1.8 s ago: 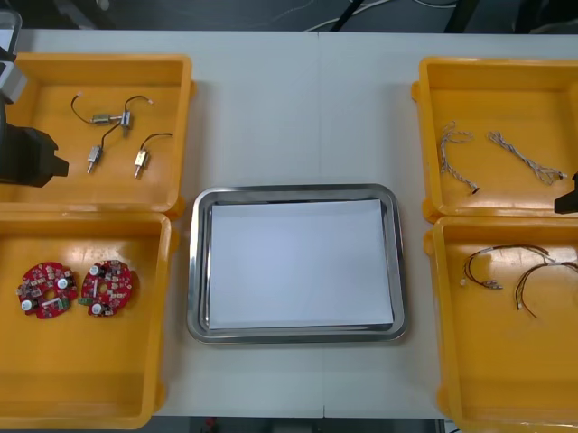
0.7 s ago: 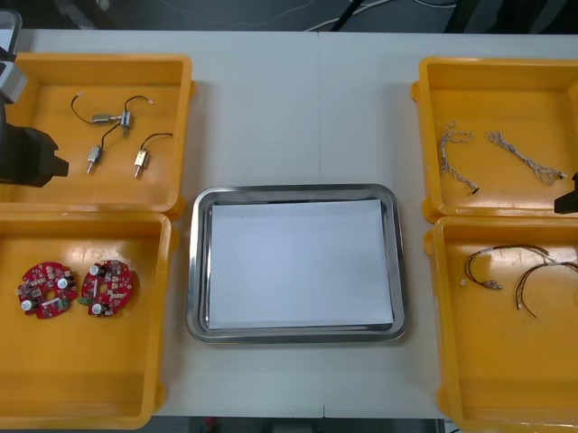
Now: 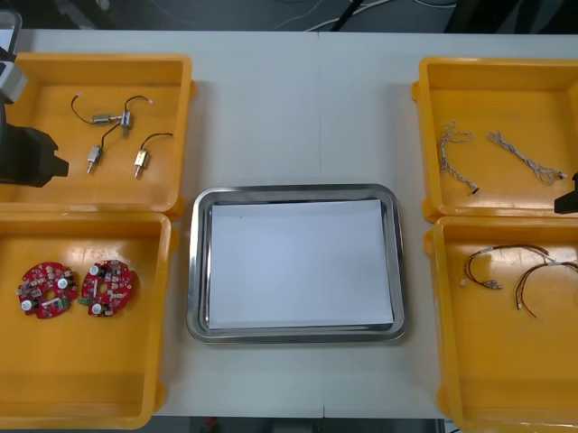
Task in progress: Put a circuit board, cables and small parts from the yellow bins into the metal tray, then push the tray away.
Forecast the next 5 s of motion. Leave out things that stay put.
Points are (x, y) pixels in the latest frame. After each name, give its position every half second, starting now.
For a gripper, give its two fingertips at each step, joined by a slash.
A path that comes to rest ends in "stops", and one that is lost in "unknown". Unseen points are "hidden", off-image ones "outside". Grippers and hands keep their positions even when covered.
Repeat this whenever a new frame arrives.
robot's left gripper: (65, 170)/(31, 167) (65, 170)/(31, 167) (65, 170)/(31, 167) (65, 170)/(31, 167) (62, 194)/(32, 182) (42, 198)/(11, 185) outside outside (27, 288)/outside (55, 275)/(22, 284) (54, 290)/(22, 300)
robot's right gripper: (556, 210)/outside (556, 210)/outside (556, 210)/outside (556, 210)/outside (558, 223)/outside (561, 242)/outside (547, 276)/outside (534, 275)/(564, 293) (522, 283)/(551, 298) (511, 286)/(539, 299) (504, 293)/(533, 304)

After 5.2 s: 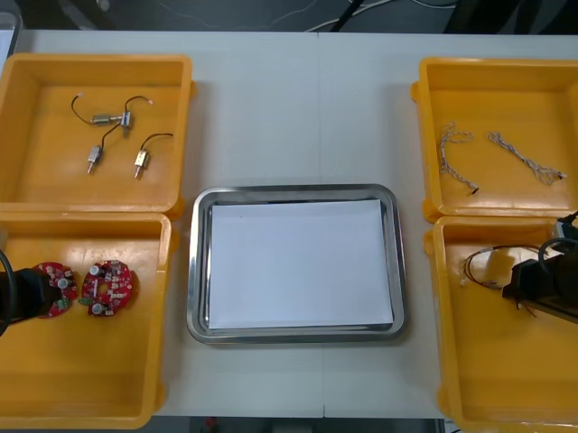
red round circuit board: (47, 290) (47, 290) (47, 290) (47, 290) (48, 290) (48, 290) (47, 288) (27, 274) (34, 255) (100, 249) (166, 244)
red and black cable: (545, 280) (545, 280) (543, 280) (542, 280) (548, 277) (557, 286) (558, 307) (553, 322) (545, 328) (538, 331) (531, 334)
robot's left gripper: (58, 295)/(26, 305) (69, 304)/(39, 314) (72, 301)/(42, 310) (77, 299)/(47, 308) (75, 300)/(50, 307) (69, 300)/(55, 304) (63, 301)/(60, 302) (37, 289)/(34, 290) (30, 238)/(26, 239) (118, 213)/(115, 213) (190, 247)/(186, 248)
robot's right gripper: (505, 295)/(534, 306) (504, 299)/(533, 310) (512, 302)/(523, 305) (517, 300)/(518, 300) (524, 295)/(526, 296) (539, 306)/(540, 306) (536, 330)/(537, 330) (528, 351)/(529, 351) (527, 368)/(528, 368) (512, 363)/(543, 374) (517, 335)/(548, 347)

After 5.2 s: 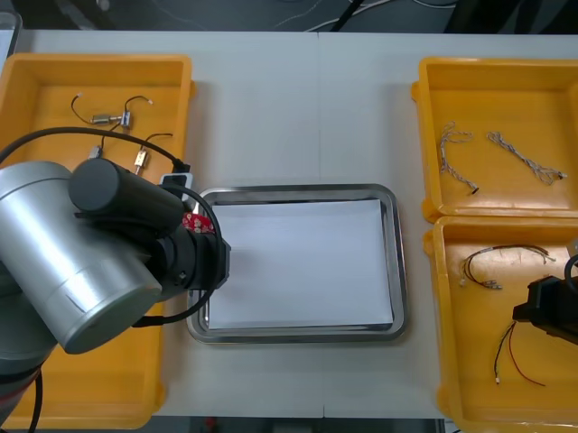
red round circuit board: (192, 242) (219, 271) hidden hidden hidden hidden hidden hidden (234, 290) stops
red and black cable: (528, 336) (528, 336) (528, 336) (528, 336) (528, 336) (528, 335) (527, 334) (531, 328) (536, 322) (539, 299) (541, 263)
robot's left gripper: (205, 265)/(201, 265) (231, 292)/(227, 292) (244, 306)/(241, 305) (247, 310)/(244, 309) (247, 309)/(243, 309) (257, 309)/(235, 308) (259, 310)/(228, 309) (240, 249)/(207, 255) (142, 195)/(109, 196) (56, 184)/(21, 190) (31, 141)/outside
robot's right gripper: (515, 318)/(544, 331) (525, 292)/(552, 308) (522, 290)/(549, 308) (518, 293)/(544, 311) (515, 301)/(541, 318) (508, 307)/(534, 324) (512, 312)/(528, 322) (520, 316)/(520, 317) (525, 312)/(526, 313) (550, 305)/(550, 305) (533, 262)/(533, 262)

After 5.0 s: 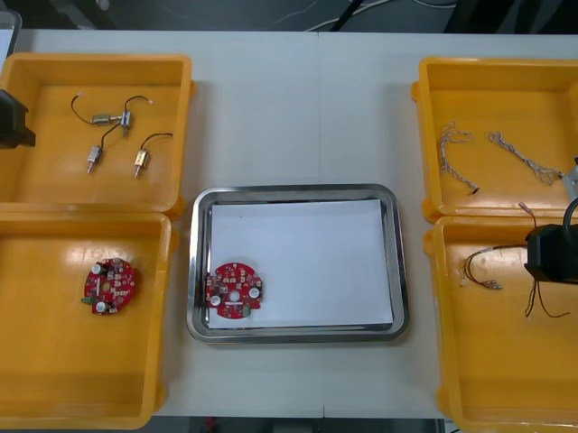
red and black cable: (541, 263) (533, 215) (476, 233) (423, 257) hidden hidden hidden hidden hidden hidden hidden
robot's left gripper: (31, 141)/outside (26, 117)/outside (32, 116)/outside (54, 120)/(24, 125) (92, 130)/(65, 133) (102, 143)/(75, 143) (100, 149)/(74, 143) (104, 148)/(78, 144) (112, 154)/(87, 150) stops
robot's right gripper: (533, 262)/(533, 262) (523, 216)/(523, 216) (469, 235)/(470, 235) (417, 247)/(417, 247) (390, 277)/(390, 277) (360, 285)/(360, 284) (338, 295)/(338, 295) (336, 306)/(336, 305) (332, 308)/(332, 307) (328, 317)/(335, 287) (329, 294)/(340, 264)

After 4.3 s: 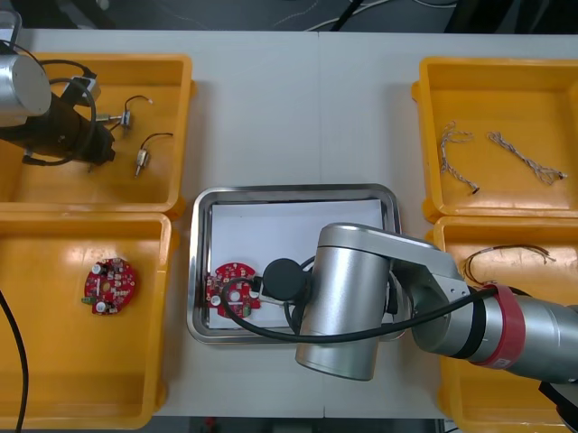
small metal solenoid with wire: (97, 152) (97, 152) (98, 152) (94, 150) (84, 147) (87, 124) (126, 109) hidden (207, 210) hidden hidden
robot's left gripper: (112, 156)/(87, 151) (112, 157)/(87, 152) (104, 156)/(95, 154) (103, 156)/(97, 155) (91, 153)/(85, 152) (87, 131)/(78, 130) (150, 121)/(141, 123) (172, 200)/(163, 200) (206, 215)/(198, 215) (221, 223)/(214, 222) (231, 233)/(224, 232)
robot's right gripper: (330, 318)/(335, 289) (332, 308)/(341, 277) (330, 265)/(349, 239) (367, 213)/(397, 202) (426, 181)/(462, 186) (498, 162)/(534, 175) (558, 143)/outside outside outside outside (567, 159)/outside

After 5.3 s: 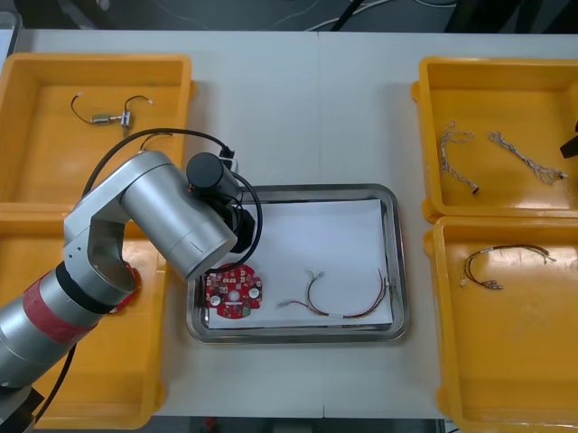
white twisted cable: (527, 161) (527, 161) (527, 161) (527, 161) (524, 164) (520, 167) (519, 163) (526, 148) (539, 129) (527, 132) (497, 150)
robot's left gripper: (230, 232)/(222, 231) (228, 229)/(221, 228) (239, 230)/(211, 227) (239, 235)/(211, 231) (244, 224)/(214, 220) (204, 195)/(172, 198) (156, 158)/(122, 164) (95, 158)/(62, 158) (98, 145)/(67, 147) (104, 137)/(75, 131) (118, 143)/(89, 136)
robot's right gripper: (562, 154)/outside (532, 152)/(556, 142) (519, 164)/(540, 152) (499, 167)/(518, 155) (502, 169)/(516, 160) (509, 165)/(510, 165) (509, 165)/(510, 164) (531, 144)/(531, 143) (545, 132)/(545, 131) (528, 126)/(528, 126) (500, 152)/(500, 152)

